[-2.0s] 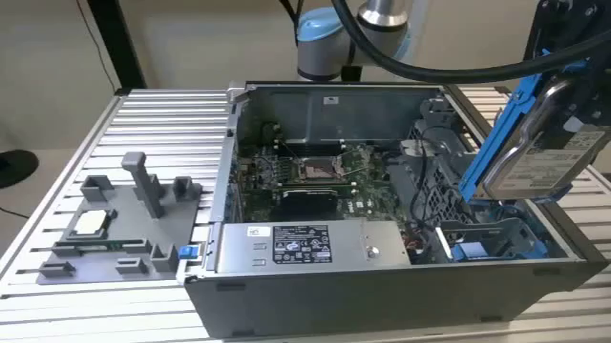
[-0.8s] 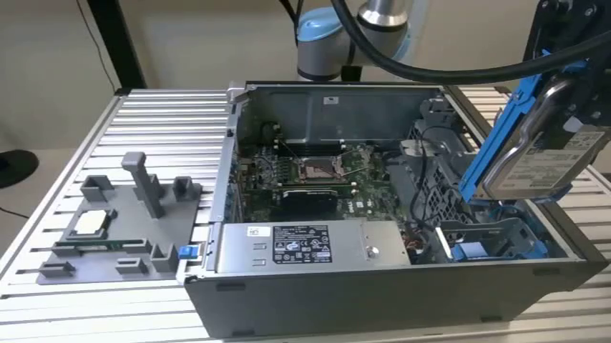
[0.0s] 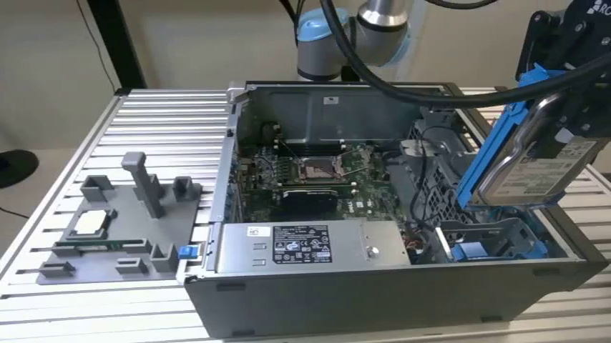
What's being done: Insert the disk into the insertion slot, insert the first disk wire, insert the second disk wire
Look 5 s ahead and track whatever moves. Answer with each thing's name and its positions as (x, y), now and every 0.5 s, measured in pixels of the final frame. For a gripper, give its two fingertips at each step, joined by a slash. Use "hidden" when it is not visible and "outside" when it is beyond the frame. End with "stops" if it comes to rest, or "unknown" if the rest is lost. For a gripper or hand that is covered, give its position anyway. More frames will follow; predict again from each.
hard disk in blue caddy: (541, 143) (537, 148) (533, 153) (529, 158) (525, 163) (521, 169) (517, 175) (513, 182) (508, 189) (504, 196) (501, 201)
gripper: (532, 143)/(532, 143) (529, 149)/(529, 149) (528, 154)/(528, 154) (525, 158)/(525, 158) (523, 163)/(523, 163) (520, 168)/(520, 168) (516, 174)/(516, 174) (514, 180)/(514, 180) (511, 187)/(511, 187) (507, 194)/(507, 194) (503, 199)/(503, 199)

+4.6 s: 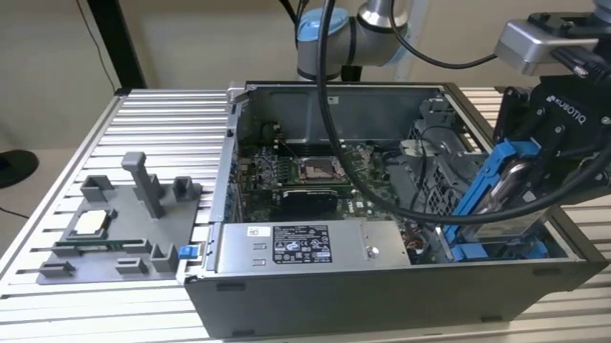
hard disk in blue caddy: (503, 197) (501, 201) (496, 210) (487, 225) (478, 240) (470, 255) stops
gripper: (506, 195)/(506, 195) (502, 200)/(502, 200) (488, 167)/(532, 226) (488, 167)/(532, 226) (491, 167)/(536, 226) (500, 167)/(546, 224) (497, 162)/(539, 218) (491, 157)/(529, 212) (491, 161)/(523, 216) (492, 163)/(519, 217) (492, 162)/(517, 216)

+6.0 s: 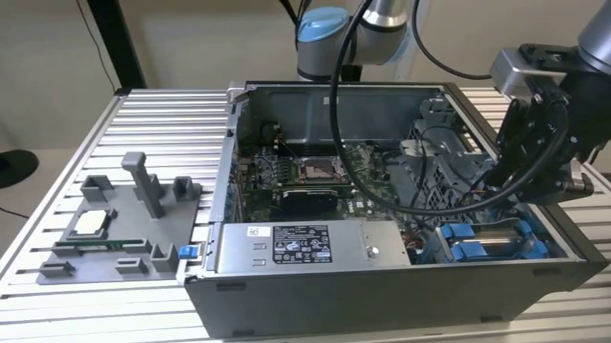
gripper: (493, 171)/(508, 208) (496, 192)/(496, 192) (496, 192)/(496, 192) (496, 194)/(496, 194) (500, 199)/(500, 199) (503, 204)/(503, 204) (504, 207)/(504, 207) (504, 211)/(504, 211) stops

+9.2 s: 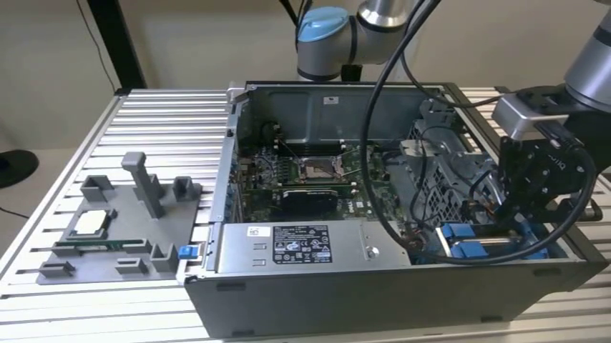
gripper: (504, 221)/(504, 221) (504, 222)/(504, 222) (508, 216)/(508, 216) (516, 206)/(516, 206) (517, 205)/(517, 205) (515, 205)/(515, 205) (513, 206)/(513, 206) (497, 175)/(541, 229) (494, 178)/(537, 232) (495, 177)/(537, 231) (491, 177)/(533, 230)

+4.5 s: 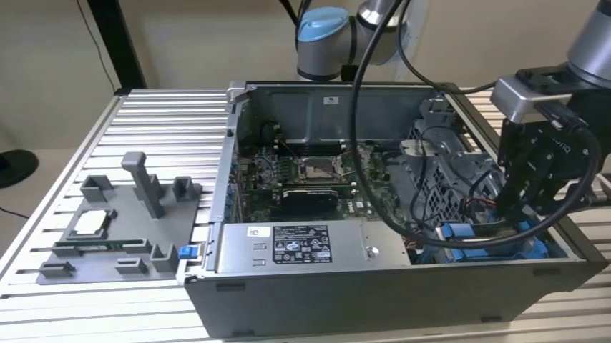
gripper: (495, 177)/(537, 231) (491, 177)/(533, 230) (492, 176)/(533, 229) (505, 207)/(505, 207) (505, 207)/(505, 207) (505, 207)/(505, 207) (506, 207)/(506, 207) (508, 207)/(508, 207) (508, 209)/(508, 209) (508, 213)/(508, 213) (505, 215)/(505, 215)

